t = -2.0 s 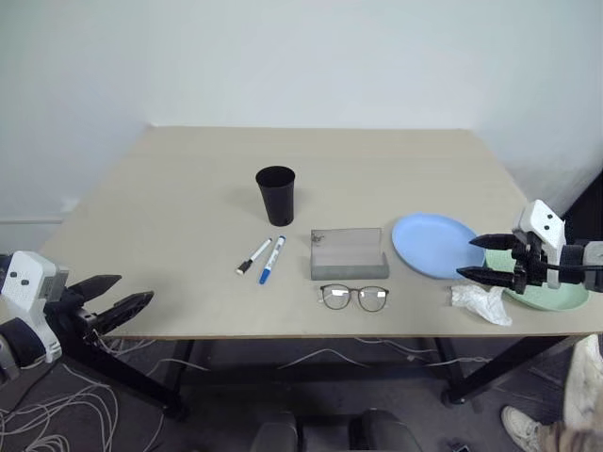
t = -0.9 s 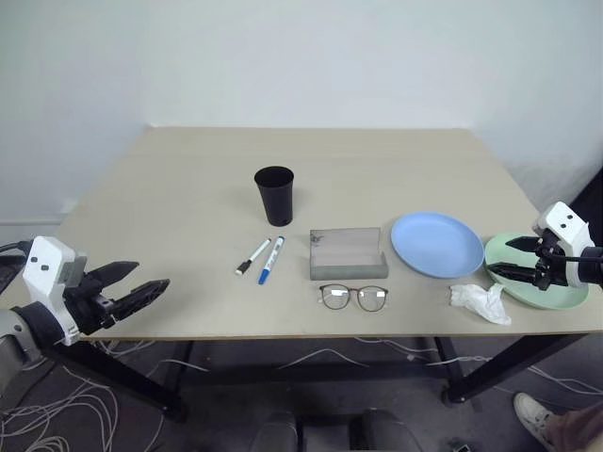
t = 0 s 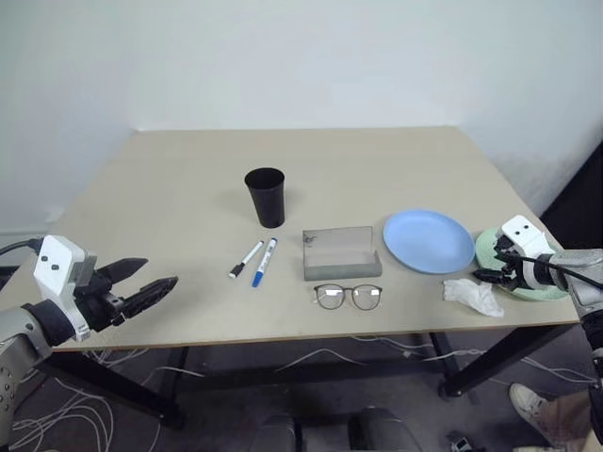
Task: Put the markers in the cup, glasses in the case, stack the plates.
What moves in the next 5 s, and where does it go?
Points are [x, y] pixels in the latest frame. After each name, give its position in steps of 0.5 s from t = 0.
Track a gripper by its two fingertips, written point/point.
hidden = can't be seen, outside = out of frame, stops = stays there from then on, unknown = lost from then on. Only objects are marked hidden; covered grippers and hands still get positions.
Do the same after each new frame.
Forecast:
green plate: [525, 264] [519, 254] [477, 246] [423, 235] stops
crumpled white tissue: [474, 296] [470, 293] [470, 293] [470, 293] [470, 293] [470, 293] [470, 293] [470, 293] [470, 292] [467, 288] [464, 287]
left gripper: [148, 260]/[178, 278] [145, 263]/[176, 281] [145, 262]/[177, 279] [145, 261]/[177, 278] [162, 263]/[189, 285] [163, 257]/[191, 279] [164, 257]/[192, 278] [165, 257]/[193, 278] [166, 257]/[193, 277] [165, 260]/[192, 281] [163, 261]/[191, 282]
right gripper: [494, 250]/[473, 273] [487, 255]/[482, 262] [453, 255]/[450, 261] [411, 254]/[408, 261] [410, 260]/[407, 266] [414, 258]/[411, 264] [430, 263]/[427, 275] [451, 269]/[446, 288] [461, 275]/[456, 296] [460, 278]/[454, 288] [465, 286]/[458, 295]

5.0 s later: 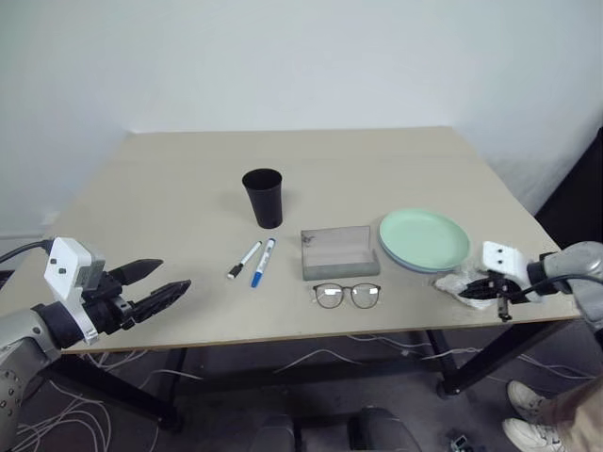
crumpled white tissue: [464, 287] [433, 215] [428, 236] [429, 234] [416, 254] stops
left gripper: [163, 261]/[191, 282] [161, 257]/[189, 277] [155, 262]/[185, 282] [154, 261]/[183, 281] [171, 250]/[199, 273] [235, 257]/[255, 277] [299, 263]/[311, 280] [351, 266]/[358, 285] [353, 274]/[358, 287] [355, 281]/[358, 289] [357, 286]/[358, 291]
right gripper: [465, 286]/[458, 295] [444, 206]/[437, 213] [438, 221]/[434, 226] [434, 219]/[428, 244] [467, 186]/[461, 216] [455, 211]/[452, 242] [442, 237]/[443, 267] [432, 256]/[434, 287] [430, 255]/[433, 287] stops

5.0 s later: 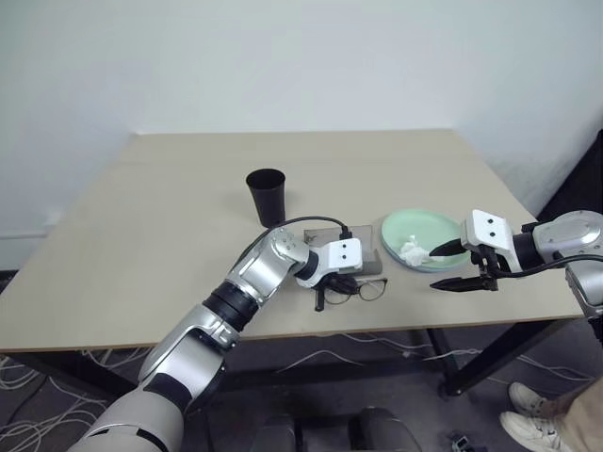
dark-framed glasses: [353, 291] [352, 282] [342, 257] [340, 249] [342, 253] [344, 257] [344, 267] [343, 276] [341, 281] stops
gray glasses case: [342, 252] [342, 252] [343, 252] [346, 252] [346, 252] [347, 252] [347, 262] [345, 271] [345, 276] stops
left gripper: [357, 286]/[358, 291] [355, 279]/[356, 284] [344, 256]/[345, 261] [343, 248]/[344, 253] [346, 253]/[346, 258] [348, 257]/[348, 262] [347, 265]/[347, 270] [345, 273]/[345, 278] [342, 275]/[342, 286] [341, 271]/[341, 294] [357, 225]/[359, 241]
right gripper: [429, 254]/[430, 285] [427, 254]/[428, 285] [424, 252]/[425, 283] [421, 252]/[422, 283] [420, 254]/[421, 285] [419, 257]/[419, 287] [418, 256]/[419, 287] [418, 255]/[418, 286] [418, 255]/[418, 286] [418, 255]/[418, 286] [414, 253]/[414, 284]

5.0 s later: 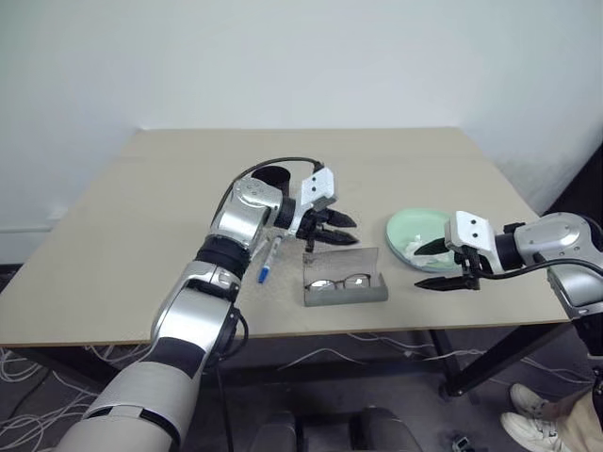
gray glasses case: [345, 278] [347, 278] [348, 296] stops
black-capped marker: [253, 257] hidden hidden hidden hidden [253, 257] [253, 257] [253, 258] [253, 250] [253, 211] [253, 171]
left gripper: [357, 225]/[359, 241] [334, 239]/[333, 243] [340, 281]/[340, 284] [337, 283]/[337, 287] [306, 243]/[309, 248] [236, 239]/[257, 246] [235, 255]/[254, 266] [243, 260]/[253, 268] [248, 256]/[251, 261] [243, 215]/[246, 220] [238, 174]/[241, 180]
right gripper: [414, 253]/[414, 284] [413, 251]/[414, 282] [414, 252]/[415, 283] [417, 250]/[418, 282] [432, 236]/[429, 266] [435, 234]/[432, 263] [435, 234]/[432, 263] [434, 234]/[430, 263] [433, 233]/[429, 262] [429, 233]/[426, 261] [426, 232]/[423, 260]

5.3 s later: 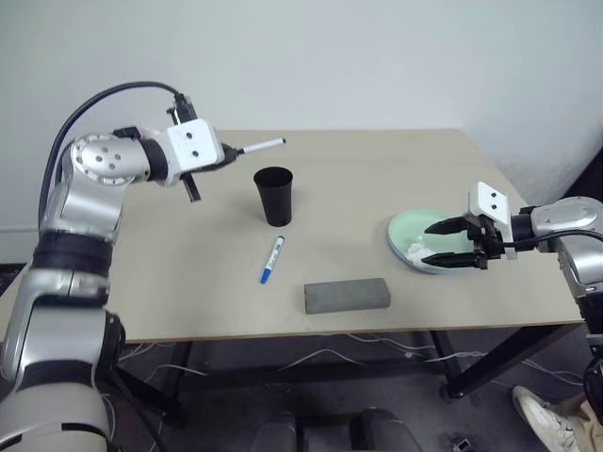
black-capped marker: [253, 148] [249, 143] [251, 152] [251, 159] [257, 161] [267, 175] hidden [269, 195] stops
left gripper: [236, 150]/[237, 155] [233, 140]/[233, 145] [235, 146]/[234, 150] [238, 151]/[236, 156] [247, 152]/[244, 158] [254, 135]/[243, 156] [245, 92]/[252, 117] [243, 138]/[256, 150] [257, 216]/[268, 223] [265, 245]/[279, 251] [269, 251]/[279, 256]
right gripper: [424, 232]/[421, 260] [423, 233]/[420, 262] [422, 235]/[419, 265] [422, 237]/[419, 266] [422, 239]/[418, 268] [422, 241]/[418, 270] [422, 241]/[418, 270] [423, 237]/[420, 266] [422, 226]/[421, 256] [422, 219]/[419, 249] [419, 217]/[415, 247]

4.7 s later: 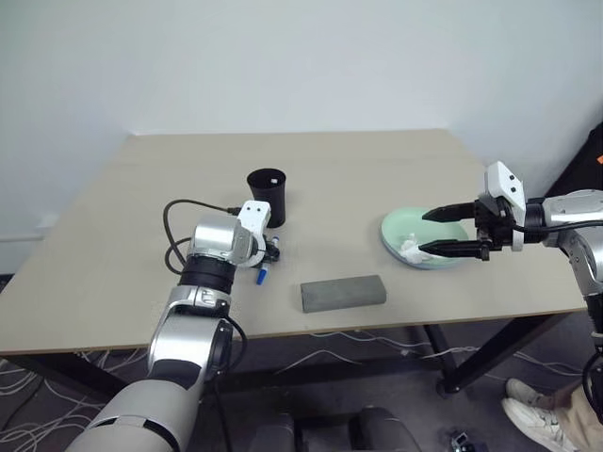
blue-capped marker: [268, 260] [270, 263] [270, 190] [270, 117] [263, 130] [250, 140] [257, 141] [267, 142] hidden hidden [258, 199]
left gripper: [266, 250]/[279, 254] [271, 251]/[280, 257] [269, 181]/[278, 185] [267, 110]/[276, 112] [259, 123]/[268, 125] [247, 132]/[256, 134] [253, 134]/[263, 136] [262, 136]/[274, 138] [255, 140]/[280, 143] [254, 129]/[282, 130] [197, 154]/[218, 170]
right gripper: [421, 218]/[418, 248] [417, 217]/[414, 246] [414, 217]/[411, 246] [411, 217]/[408, 247] [410, 216]/[407, 246] [410, 215]/[406, 245] [410, 215]/[406, 245] [411, 218]/[407, 248] [416, 221]/[411, 250] stops

